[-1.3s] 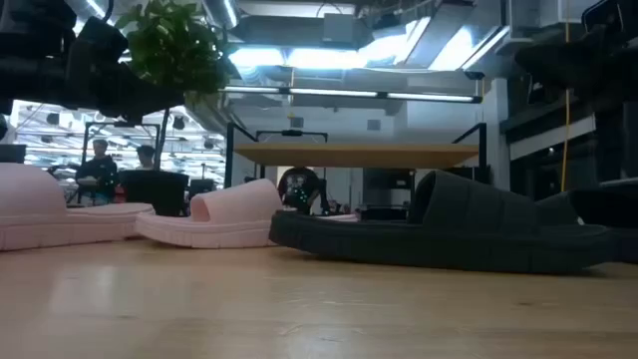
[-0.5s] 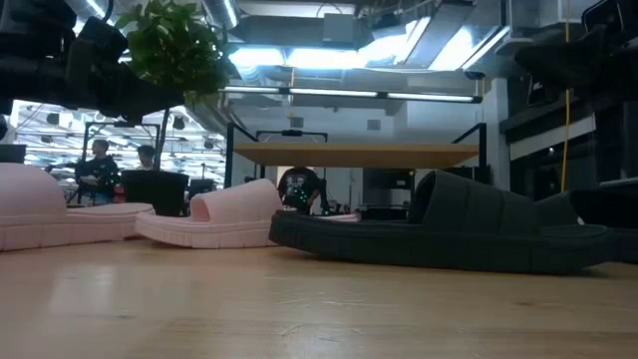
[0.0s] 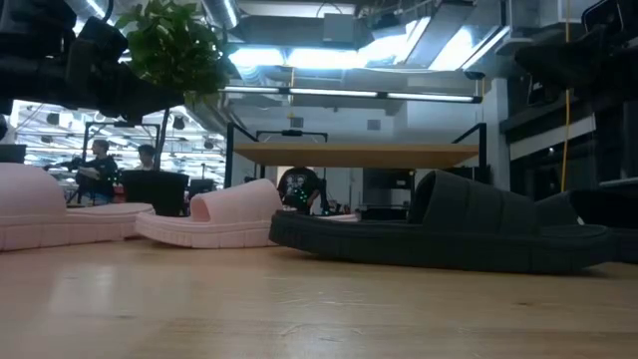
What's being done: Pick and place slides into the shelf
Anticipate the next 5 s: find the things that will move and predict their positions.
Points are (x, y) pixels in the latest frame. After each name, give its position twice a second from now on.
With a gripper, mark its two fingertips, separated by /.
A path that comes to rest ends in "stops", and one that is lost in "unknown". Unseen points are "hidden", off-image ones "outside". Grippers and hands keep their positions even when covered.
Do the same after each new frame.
robot's left gripper: (184, 101)/(184, 101) (184, 101)/(184, 101) (184, 101)/(184, 101) (184, 101)/(184, 101) (184, 101)/(184, 101) (184, 101)/(184, 101) (184, 101)/(184, 101) (184, 101)/(184, 101) (183, 99)/(183, 99) (171, 87)/(171, 87) (171, 88)/(171, 88)
robot's right gripper: (525, 54)/(522, 55) (525, 54)/(522, 55) (525, 54)/(522, 55) (525, 54)/(522, 55) (525, 54)/(522, 55) (525, 54)/(522, 55) (524, 54)/(522, 55) (524, 54)/(522, 56) (524, 57)/(522, 59) (537, 68)/(534, 70) (536, 75)/(533, 77)

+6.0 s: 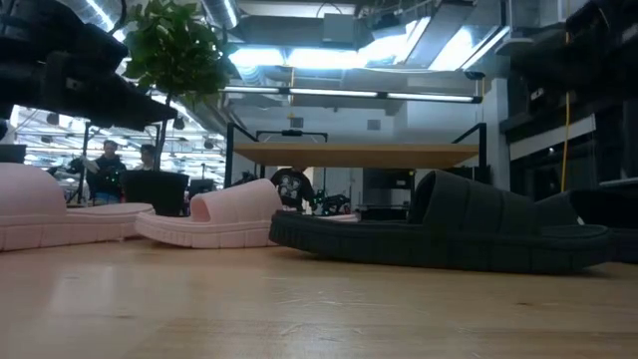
robot's left gripper: (176, 114)/(176, 114) (178, 104)/(178, 104) (178, 104)/(178, 104) (178, 101)/(178, 101) stops
robot's right gripper: (520, 58)/(518, 60) (547, 63)/(547, 64) (586, 85)/(586, 85) (621, 98)/(621, 98) outside (617, 145)/(615, 144) (619, 147)/(609, 144) outside/(627, 158) (634, 187)/(616, 178) (624, 200)/(608, 189) (619, 208)/(604, 196)

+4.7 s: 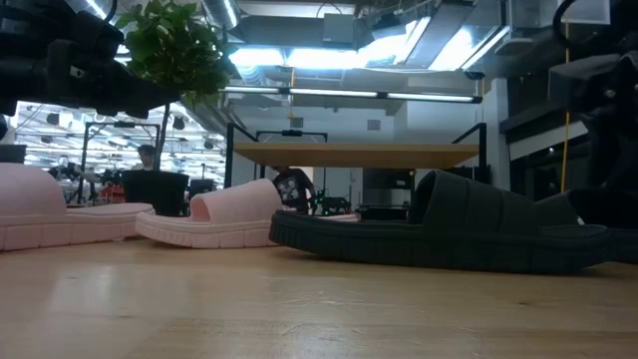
black slide sandal: (590, 227) (590, 227) (588, 224) (574, 181) (547, 136) (503, 104) (460, 71) (452, 81) (445, 91) (439, 101) (436, 112)
robot's right gripper: (621, 203)/(606, 191) (618, 211)/(603, 199) (604, 206)/(600, 202) (605, 191)/(603, 190) (531, 99)/(531, 98) (488, 68)/(488, 67) (470, 59)/(470, 58) (445, 62)/(445, 61) (449, 79)/(449, 79) (439, 94)/(440, 93) (441, 105)/(442, 104)

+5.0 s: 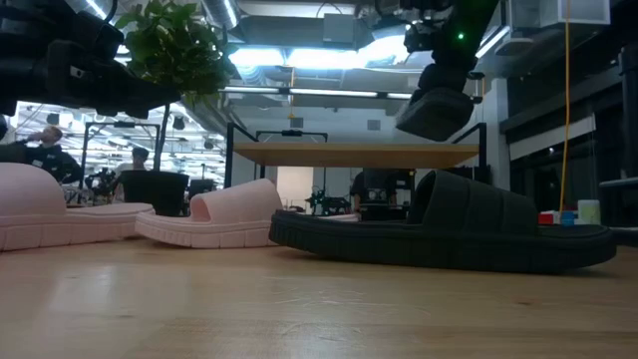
black slide sandal: (436, 112) (437, 120) (440, 123) (441, 124) (441, 124) (441, 124) (442, 124) (442, 125) (441, 127) stops
robot's right gripper: (441, 105)/(442, 104) (440, 115)/(440, 114) (443, 117)/(443, 116) (444, 117)/(444, 116) (444, 117)/(444, 117) (443, 118)/(444, 116) (443, 119)/(444, 115) (443, 120)/(445, 114) (446, 125)/(449, 118) (444, 129)/(446, 122) (443, 129)/(444, 122)

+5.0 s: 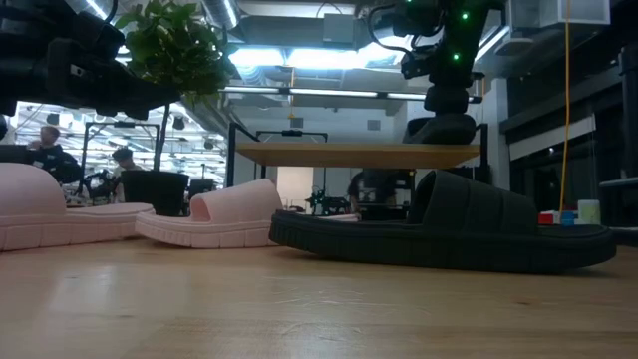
robot's left gripper: (179, 97)/(179, 97) (179, 97)/(179, 97) (179, 97)/(179, 97) (179, 97)/(179, 97) (177, 107)/(177, 107) (176, 114)/(176, 114) (175, 117)/(175, 117) (175, 116)/(175, 116) (175, 116)/(175, 116) (172, 110)/(172, 110) (166, 104)/(166, 104)
robot's right gripper: (443, 129)/(444, 122) (433, 117)/(436, 111) (435, 121)/(437, 116) (415, 97)/(416, 94) (420, 95)/(420, 95) (441, 132)/(441, 132) (478, 140)/(478, 140) (522, 143)/(522, 143) (526, 117)/(526, 117) (536, 137)/(536, 137) (543, 150)/(542, 156)

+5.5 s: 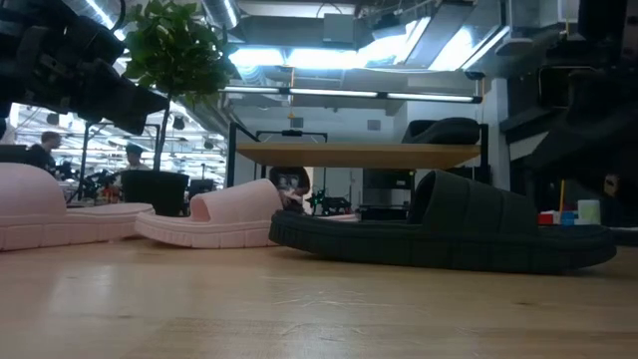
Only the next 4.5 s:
black slide sandal: (447, 230) (447, 230) (446, 231) (443, 230) (429, 225) (418, 219) (435, 205) (450, 202) (436, 202) (429, 198)
robot's right gripper: (535, 173)/(536, 182) (522, 168)/(528, 197) (521, 189)/(529, 218) (506, 194)/(515, 225) (488, 182)/(491, 208) (489, 200)/(488, 201) (509, 140)/(508, 141) (567, 155)/(566, 156) (514, 177)/(514, 178) (499, 170)/(499, 171)

